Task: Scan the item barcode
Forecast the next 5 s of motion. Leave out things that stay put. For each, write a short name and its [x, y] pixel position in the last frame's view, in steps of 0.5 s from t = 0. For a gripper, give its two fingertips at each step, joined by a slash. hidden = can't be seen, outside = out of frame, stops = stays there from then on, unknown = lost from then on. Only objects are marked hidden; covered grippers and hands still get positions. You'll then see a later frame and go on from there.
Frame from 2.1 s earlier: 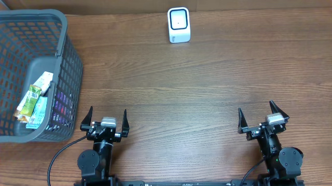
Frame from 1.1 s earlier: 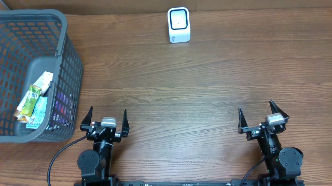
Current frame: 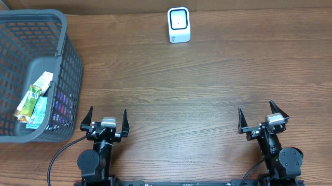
left gripper: [92, 106]/[126, 110] [92, 106]/[126, 110] [92, 106]/[126, 110] [92, 106]/[126, 110] [92, 106]/[126, 110] [92, 106]/[126, 110] [92, 106]/[126, 110] [91, 106]/[125, 109] [86, 99]/[122, 101] [90, 78]/[114, 77] [96, 57]/[99, 51]
right gripper: [239, 107]/[270, 100] [239, 107]/[270, 100] [239, 107]/[270, 100] [239, 107]/[270, 100] [239, 107]/[270, 100] [239, 107]/[270, 100] [240, 107]/[271, 100] [240, 107]/[271, 101] [242, 108]/[274, 101] [246, 96]/[280, 88] [240, 73]/[260, 70]

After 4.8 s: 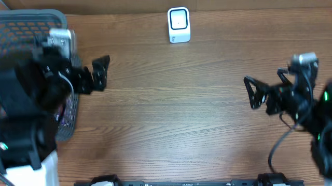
green snack packet: hidden hidden hidden [30, 103] [30, 103] [30, 103] [31, 101] [21, 78] [29, 36] [123, 50] [168, 82]
left gripper: [105, 62]/[108, 56] [83, 51]/[86, 44] [46, 67]/[52, 64] [28, 78]/[36, 76] [34, 87]/[42, 85] [35, 96]/[44, 92] [32, 96]/[39, 92] [17, 72]/[23, 68] [28, 39]/[32, 35] [122, 47]/[126, 44] [168, 75]/[174, 72]
right gripper: [245, 78]/[279, 71] [232, 66]/[233, 69] [232, 66]/[233, 69] [231, 66]/[232, 69] [230, 67]/[231, 71] [229, 69]/[229, 72] [229, 69]/[229, 72] [229, 69]/[229, 72] [228, 67]/[228, 70] stops

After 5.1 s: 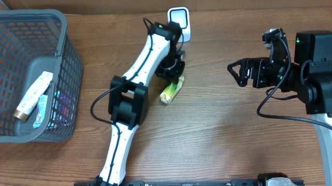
teal packet: [40, 111] [40, 111] [40, 111] [40, 111] [40, 111] [40, 111] [40, 111] hidden [60, 35] [132, 63] [147, 85]
left gripper: [174, 82]/[181, 79] [165, 70]/[176, 71] [120, 27]/[127, 23] [27, 80]/[35, 75] [28, 92]/[36, 88] [38, 100]/[48, 93] [39, 108]/[46, 102] [47, 88]/[52, 85] [64, 37]/[70, 34] [136, 56]/[143, 54] [146, 72]/[159, 72]

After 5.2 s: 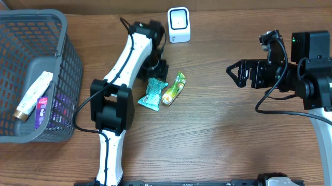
purple package: [54, 111] [54, 111] [54, 111] [54, 111] [54, 111] [54, 111] [54, 111] [54, 111] [43, 105] [25, 97] [31, 99]
left gripper: [150, 79]/[165, 80] [83, 78]/[94, 76] [25, 79]/[33, 75] [25, 88]/[33, 84] [26, 94]/[34, 90] [32, 104]/[40, 97] [38, 115]/[45, 105] [39, 116]/[45, 108] [28, 96]/[34, 91] [5, 66]/[14, 61] [17, 89]/[27, 83]

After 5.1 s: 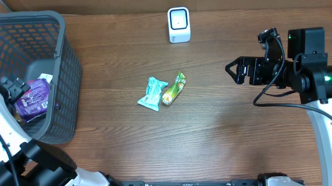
purple package: [33, 100] [33, 100] [29, 88] [39, 61] [114, 62] [190, 86] [211, 94] stops
left gripper: [20, 93]/[29, 88] [30, 105]/[41, 98] [24, 94]/[31, 89] [31, 72]/[34, 67] [104, 65]/[107, 60] [183, 80]/[187, 76] [149, 49]/[153, 43] [78, 41]/[84, 35] [34, 67]/[44, 63] [35, 76]/[45, 72] [36, 83]/[48, 80]

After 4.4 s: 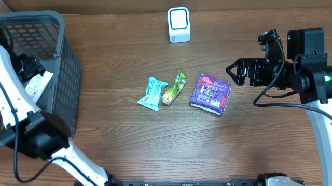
white tube with gold cap: [33, 94] [33, 94] [33, 94] [36, 89] [38, 85] [45, 78] [73, 62] [108, 73] [133, 90] [137, 94] [137, 94]
left gripper: [34, 75]/[45, 71] [36, 82]/[47, 79] [37, 89]/[50, 86] [37, 85]/[50, 83] [37, 81]/[49, 80] [43, 77]/[54, 76] [72, 69]/[79, 66] [107, 76]/[114, 74] [129, 85]/[138, 85] [127, 85]/[136, 84] [118, 81]/[125, 78]
right gripper: [226, 68]/[227, 71] [226, 70]/[227, 73] [226, 71]/[227, 74] [226, 71]/[227, 74] [226, 71]/[227, 74] [226, 71]/[227, 74] [226, 70]/[227, 73] [226, 70]/[227, 73] [226, 70]/[227, 73] [229, 69]/[229, 72] [233, 69]/[233, 72]

